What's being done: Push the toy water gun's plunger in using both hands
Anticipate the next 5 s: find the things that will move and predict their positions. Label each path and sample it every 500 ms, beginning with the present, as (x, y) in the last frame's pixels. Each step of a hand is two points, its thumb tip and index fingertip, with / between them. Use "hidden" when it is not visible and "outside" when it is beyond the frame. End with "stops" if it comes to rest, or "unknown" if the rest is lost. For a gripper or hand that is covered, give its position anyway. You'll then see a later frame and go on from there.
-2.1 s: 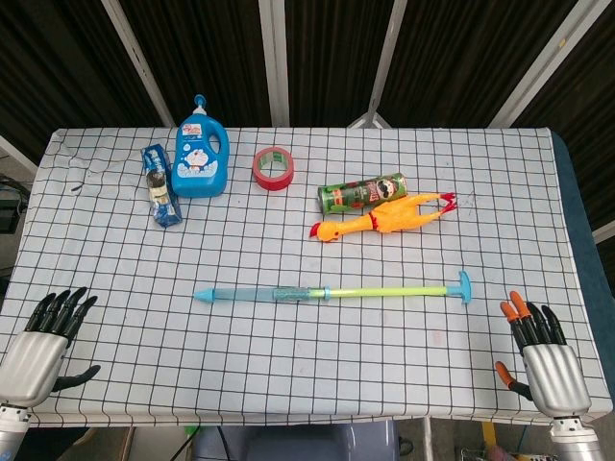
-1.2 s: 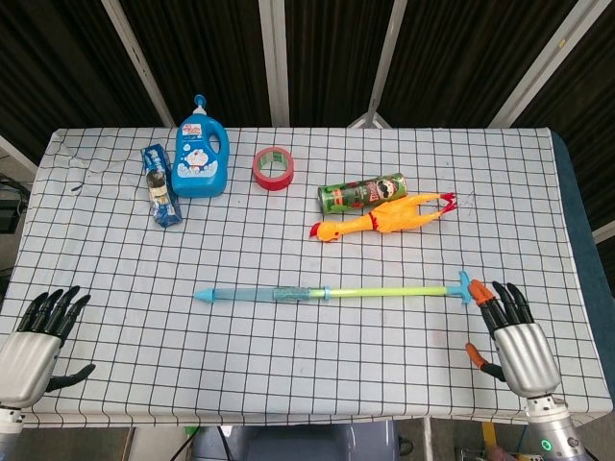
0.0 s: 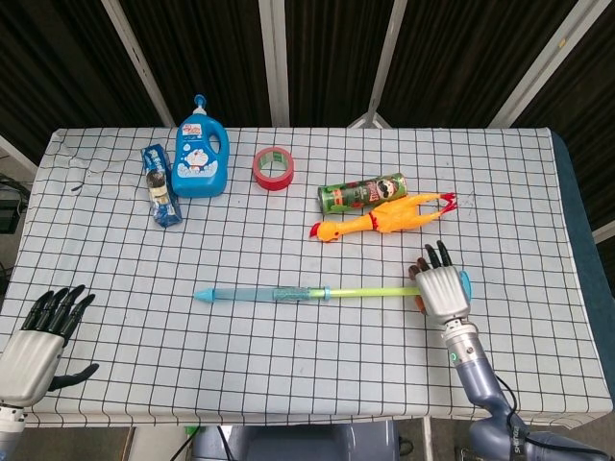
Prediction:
left robot hand: (97, 365)/(94, 295) (100, 366)/(97, 296) (99, 367)/(96, 297) (98, 365)/(96, 296) (99, 365)/(96, 294) (101, 364)/(98, 294) (107, 363)/(105, 294) (141, 341)/(147, 277) (190, 308)/(206, 255) (221, 291)/(235, 250) (227, 287)/(238, 251)
right robot hand: (418, 298)/(412, 270) (436, 300)/(430, 269) (446, 299)/(441, 271) (444, 298)/(439, 272) (442, 299)/(436, 274) stops

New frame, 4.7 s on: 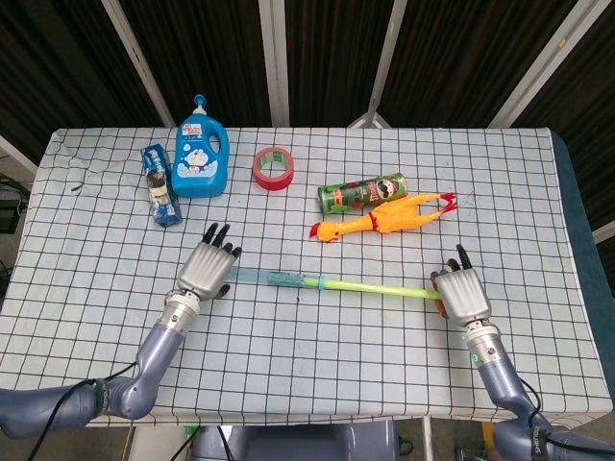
blue and green toy water gun: (331, 283) (331, 284) (331, 285) (329, 286) (327, 289) (324, 292) (319, 295) (314, 296) (312, 299) (312, 300) (316, 304)
left robot hand: (229, 286)/(240, 249) (227, 288)/(236, 253) (229, 284)/(236, 257) (230, 284)/(236, 257) (234, 289)/(241, 262) (240, 294)/(247, 266) (245, 298)/(252, 268) (247, 299)/(254, 269) (249, 300)/(255, 270) (251, 302)/(257, 272) (248, 308)/(258, 267)
right robot hand: (437, 301)/(433, 277) (438, 301)/(433, 277) (437, 302)/(432, 278) (432, 302)/(428, 278) (423, 303)/(419, 279) (412, 305)/(407, 281) (397, 307)/(391, 283) (385, 309)/(378, 285) (380, 311)/(372, 287) (377, 312)/(370, 288) (382, 313)/(367, 279)

